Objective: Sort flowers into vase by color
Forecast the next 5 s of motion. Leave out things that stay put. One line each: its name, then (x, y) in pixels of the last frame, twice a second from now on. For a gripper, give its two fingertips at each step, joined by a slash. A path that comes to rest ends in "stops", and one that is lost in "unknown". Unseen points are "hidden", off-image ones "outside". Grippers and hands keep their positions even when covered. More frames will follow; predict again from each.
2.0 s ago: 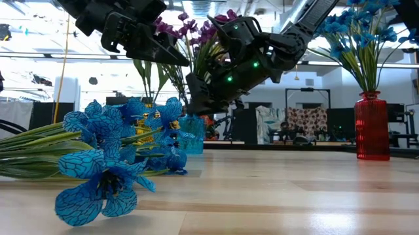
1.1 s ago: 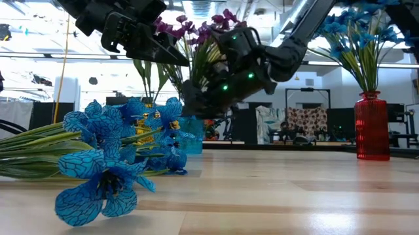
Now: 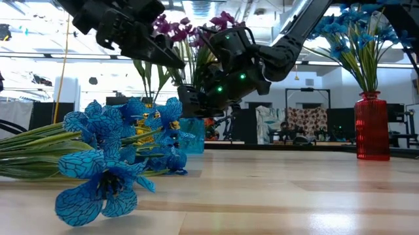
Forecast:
purple flower bunch: (175, 59) (163, 54) (145, 49) (149, 49) (151, 51) (157, 50) (163, 48) (160, 46) (158, 42) (157, 41) (154, 39)
robot's left gripper: (183, 67)/(172, 64) (155, 48)/(138, 39) (145, 12)/outside (173, 21)/(159, 12) (195, 50)/(184, 43) (197, 34)/(183, 26) (190, 11)/outside (170, 17)/(152, 6) (155, 38)/(133, 30) (152, 18)/outside outside

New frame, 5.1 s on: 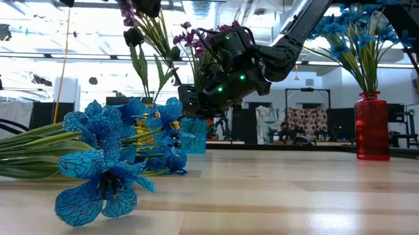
robot's right gripper: (188, 117)/(197, 118) (187, 117)/(197, 118) (189, 112)/(202, 112) (187, 110)/(201, 110) (185, 87)/(198, 89) (170, 42)/(184, 44) (156, 17)/(173, 21) outside/(165, 6) outside/(162, 5) outside/(153, 8) outside/(148, 6)

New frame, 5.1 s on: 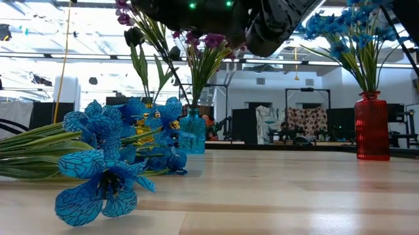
robot's right gripper: outside/(148, 6) (141, 2)/(145, 4) (144, 7)/(145, 7) (147, 22)/(149, 23) (128, 2)/(130, 4) (127, 9)/(143, 17) outside/(146, 1) outside outside outside (140, 4)/(140, 4)

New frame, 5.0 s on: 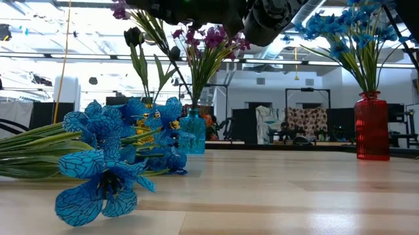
purple flower bunch: (147, 33) (152, 21) (150, 23) (144, 29) (140, 35) (126, 55) (75, 130) (75, 134) stops
robot's left gripper: outside outside outside outside outside outside outside outside (125, 30)/(127, 0) (103, 91)/(120, 76) (103, 129)/(127, 120)
robot's right gripper: (140, 4)/(140, 4) (145, 12)/(145, 12) (145, 8)/(146, 8) (155, 0)/(155, 0) (160, 7)/(163, 7) (162, 16)/(173, 15) (167, 17)/(183, 16) (173, 10)/(188, 5) outside (236, 5)/outside (286, 4)/outside

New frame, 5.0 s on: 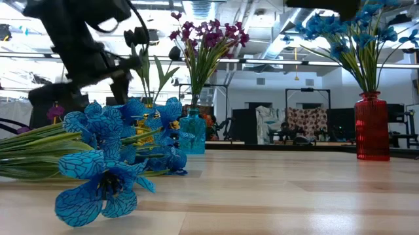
purple flower bunch: (75, 134) (75, 134) (71, 135) (66, 136) (63, 137) (63, 137) (67, 136) (65, 137) (63, 137) (62, 136) (69, 139)
robot's left gripper: (103, 129)/(127, 120) (106, 144)/(130, 137) (104, 146)/(128, 140) (89, 154)/(114, 149) (92, 154)/(111, 151) (111, 151)/(128, 147) (122, 148)/(137, 141) (110, 149)/(125, 143) (96, 149)/(110, 145) (90, 150)/(99, 149) (86, 154)/(95, 154)
robot's right gripper: (286, 4)/outside (316, 14)/(319, 6) (318, 28)/(321, 19) (319, 37)/(322, 29) stops

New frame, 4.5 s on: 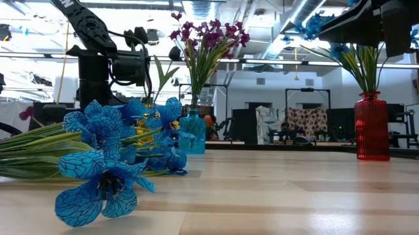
purple flower bunch: (62, 136) (69, 139) (76, 141) (79, 142) (81, 142) (85, 142) (100, 128) (120, 104) (157, 58) (174, 20) (191, 13)
robot's left gripper: (90, 150)/(99, 149) (86, 154)/(95, 154) (80, 151)/(100, 150) (90, 139)/(110, 136) (95, 153)/(115, 151) (98, 152)/(100, 152) (111, 132)/(111, 132) (112, 113)/(112, 113) (154, 68)/(154, 67) (176, 28)/(177, 28) (203, 7)/(203, 7)
robot's right gripper: (319, 37)/(322, 29) (319, 37)/(322, 29) (319, 37)/(322, 29) (319, 37)/(322, 29) (319, 37)/(322, 29) (325, 30)/(327, 23) (354, 16)/(347, 21) stops

